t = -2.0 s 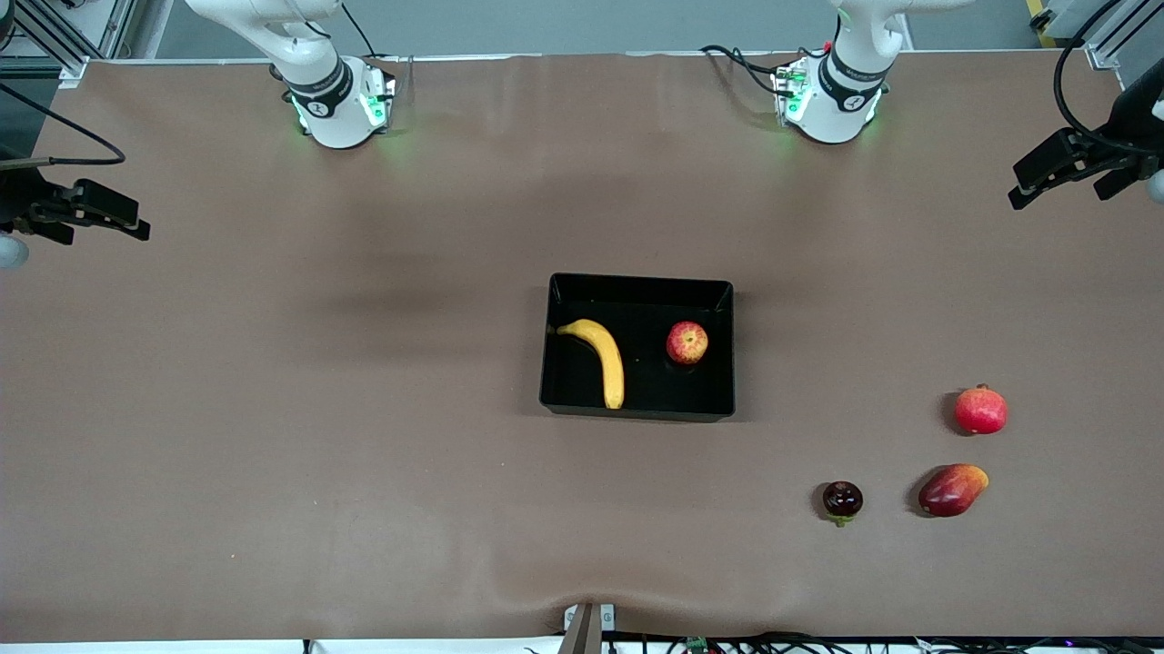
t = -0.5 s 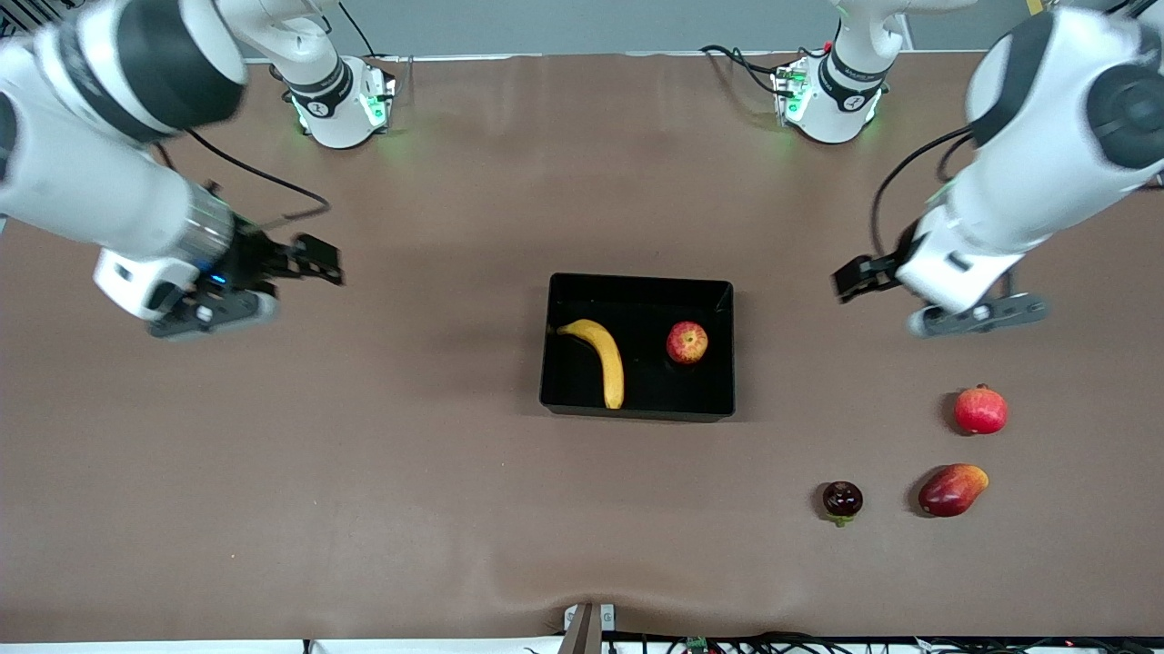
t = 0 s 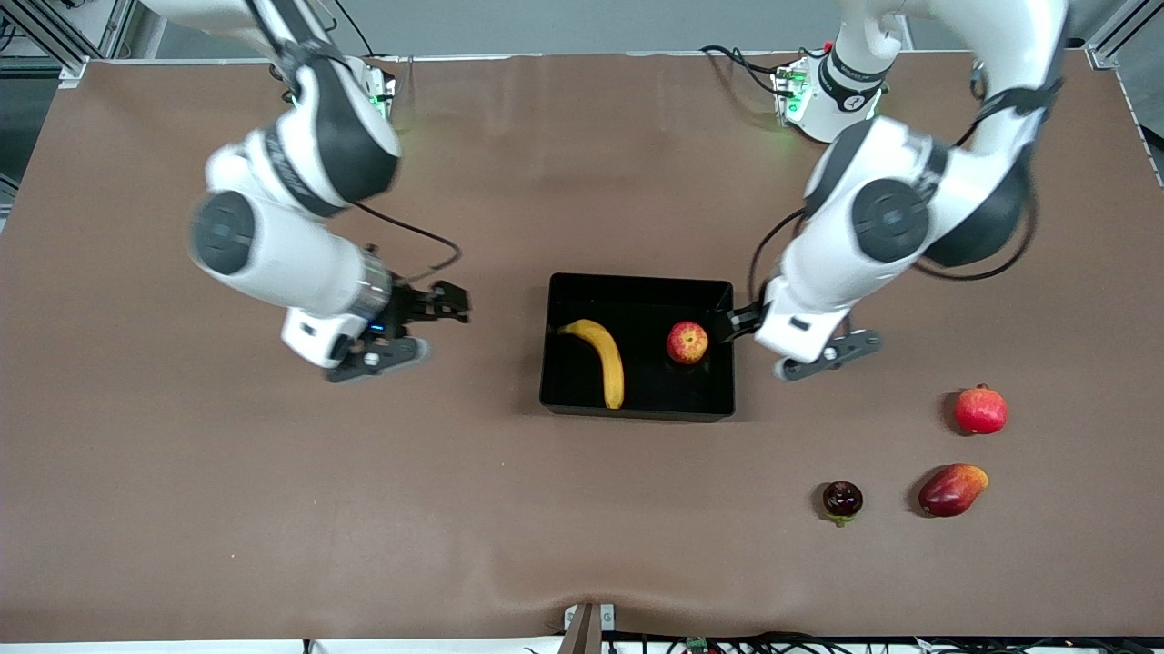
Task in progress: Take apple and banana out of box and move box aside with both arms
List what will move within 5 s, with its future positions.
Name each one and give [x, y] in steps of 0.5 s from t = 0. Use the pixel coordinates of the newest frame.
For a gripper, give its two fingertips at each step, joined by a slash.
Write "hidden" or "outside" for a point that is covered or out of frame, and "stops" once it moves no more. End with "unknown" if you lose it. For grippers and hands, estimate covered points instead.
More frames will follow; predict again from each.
red-yellow apple: [687, 342] [687, 342] [687, 342] hidden hidden hidden hidden [734, 361] [832, 373] [870, 361] [909, 350]
robot's left gripper: [730, 335]/[786, 315] [683, 354]/[724, 322] [671, 363]/[701, 324] [671, 366]/[700, 327] [674, 364]/[701, 327] [677, 361]/[700, 331] [674, 367]/[699, 337] [707, 377]/[740, 345] [835, 387]/[878, 360] [894, 368]/[941, 350] [906, 355]/[950, 339]
robot's right gripper: [408, 334]/[462, 317] [459, 351]/[511, 334] [460, 353]/[510, 338] [465, 355]/[515, 339] [467, 356]/[517, 340] [474, 352]/[523, 338] [472, 355]/[522, 342] [479, 354]/[528, 342] [485, 354]/[534, 343] stops

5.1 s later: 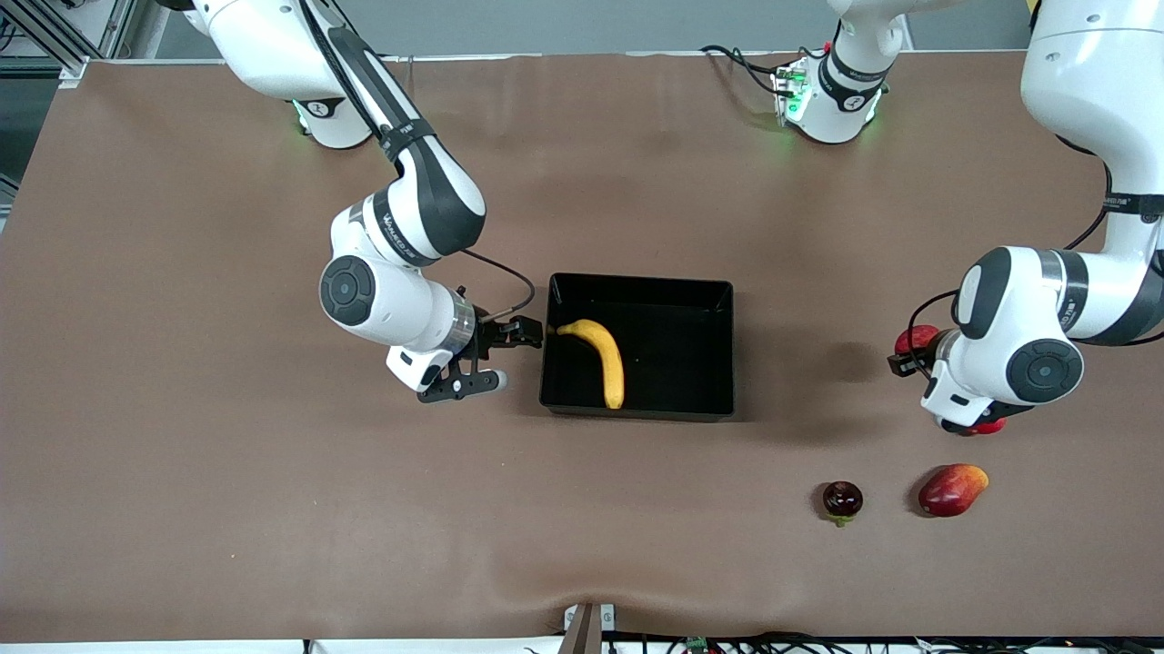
red-yellow apple: [919, 347] [935, 354] [931, 372] [917, 372] stops
robot's left gripper: [903, 356]/[946, 341] [920, 362]/[962, 351] [920, 376]/[963, 369] [906, 379]/[948, 371] [891, 386]/[945, 376] [816, 381]/[873, 371] [689, 357]/[746, 351] [605, 357]/[658, 352] [575, 353]/[624, 348] [579, 356]/[624, 350] [593, 358]/[612, 356]
robot's right gripper: [488, 353]/[537, 342] [488, 353]/[536, 343] [485, 354]/[533, 348] [480, 356]/[527, 353] [484, 354]/[530, 353] [488, 355]/[528, 354] [499, 361]/[502, 361] [476, 370]/[495, 371] [450, 374]/[497, 375] [432, 385]/[481, 384] [422, 390]/[471, 388]

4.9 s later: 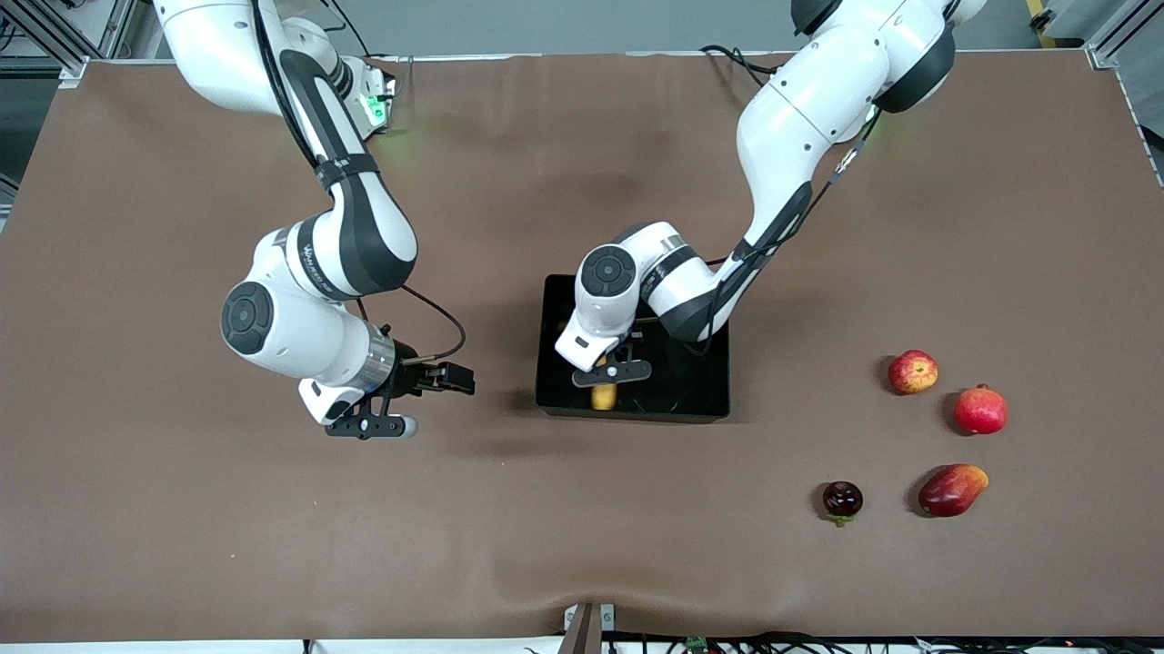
yellow banana: [595, 358] [593, 360] [595, 363] [624, 370] [728, 381] [797, 396] [840, 413] [863, 424] stops
robot's left gripper: [590, 358]/[615, 355] [592, 361]/[611, 359] [595, 364]/[615, 361] [599, 363]/[621, 360] [702, 373]/[727, 367] [853, 407]/[874, 394] [882, 420]/[898, 405] [857, 426]/[871, 411] [863, 429]/[876, 415] [850, 442]/[877, 413] [884, 449]/[929, 417]
robot's right gripper: [422, 390]/[471, 388] [420, 390]/[469, 387] [429, 387]/[471, 385] [437, 385]/[480, 382] [457, 385]/[501, 380] [495, 382]/[542, 374] [513, 374]/[555, 366] [528, 364]/[562, 357] [534, 361]/[561, 356] [539, 360]/[556, 357] [546, 358]/[549, 357]

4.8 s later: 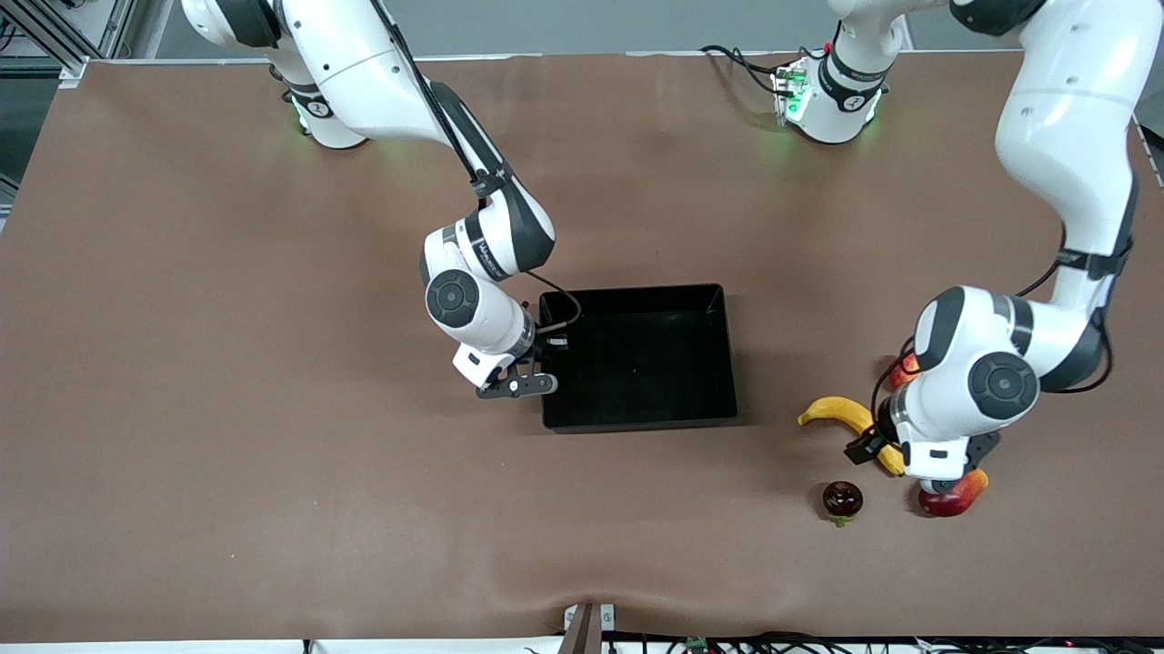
black rectangular box: [637, 358] [625, 363] [600, 371] [501, 398] [421, 398] [354, 375] [298, 360] [274, 358] [267, 365] stops
robot's left gripper: [854, 449]/[890, 414] [936, 436]/[990, 406] [997, 384]/[1066, 363] [1035, 325]/[1110, 309] [1050, 306]/[1129, 298] [1057, 293]/[1138, 284] [1061, 287]/[1144, 278] [1061, 286]/[1144, 277] [1068, 285]/[1151, 275] [1076, 269]/[1160, 260] [1061, 238]/[1144, 230]
robot's right gripper: [545, 359]/[551, 358] [546, 358]/[548, 358] [513, 364]/[515, 364] [411, 372]/[413, 372] [334, 376]/[336, 376] [262, 362]/[264, 362] [210, 352]/[212, 352] [193, 347]/[194, 347] [185, 358]/[187, 358] stops

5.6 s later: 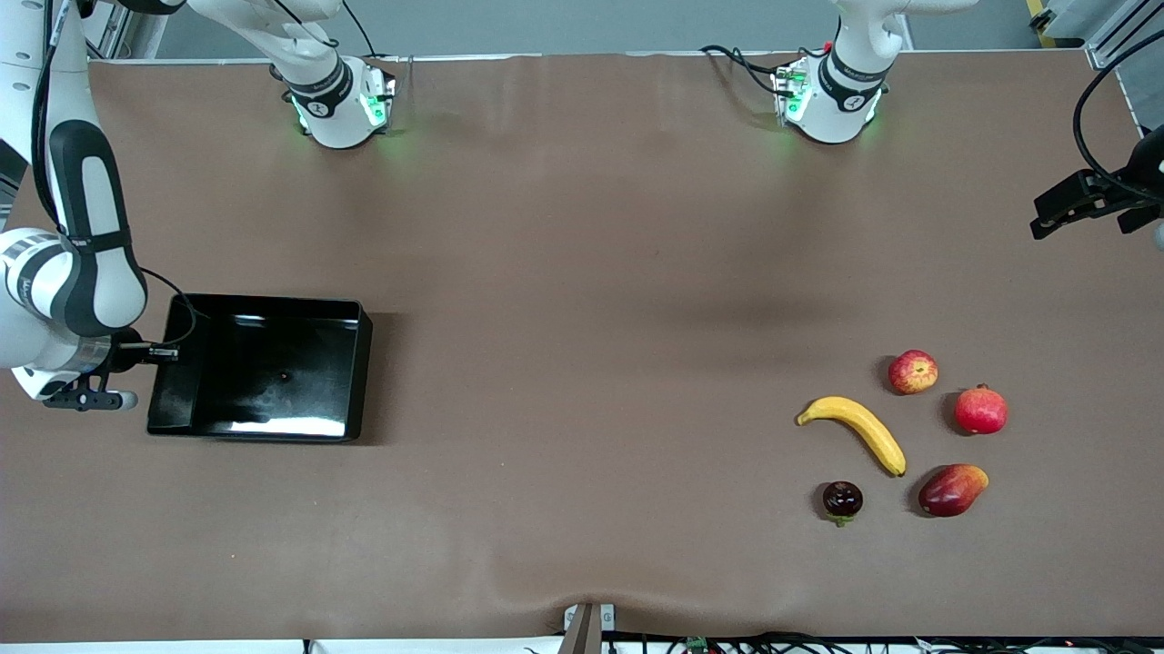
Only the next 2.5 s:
robot's right gripper: [180, 358]/[184, 358] [161, 362]/[190, 363] [96, 380]/[150, 379] [49, 358]/[118, 349] [84, 300]/[156, 295] [92, 249]/[160, 246]

